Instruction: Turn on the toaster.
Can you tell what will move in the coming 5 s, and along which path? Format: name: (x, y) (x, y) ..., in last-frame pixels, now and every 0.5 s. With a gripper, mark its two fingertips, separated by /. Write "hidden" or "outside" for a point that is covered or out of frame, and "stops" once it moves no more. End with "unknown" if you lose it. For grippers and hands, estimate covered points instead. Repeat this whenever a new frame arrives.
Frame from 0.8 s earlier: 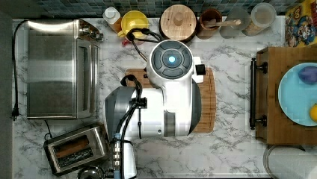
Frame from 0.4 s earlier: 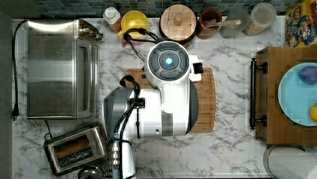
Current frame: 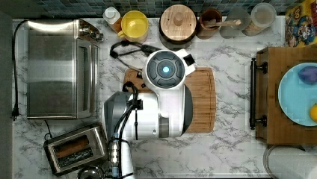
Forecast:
gripper: (160, 81)/(155, 80) (145, 98)/(141, 98) (135, 114)/(130, 115) (126, 126)/(121, 127) (117, 137)/(113, 138) (111, 129)/(106, 131) (113, 133)/(109, 134) (115, 132)/(111, 133) (117, 133)/(113, 134) (118, 131)/(114, 132) (119, 130)/(115, 130)

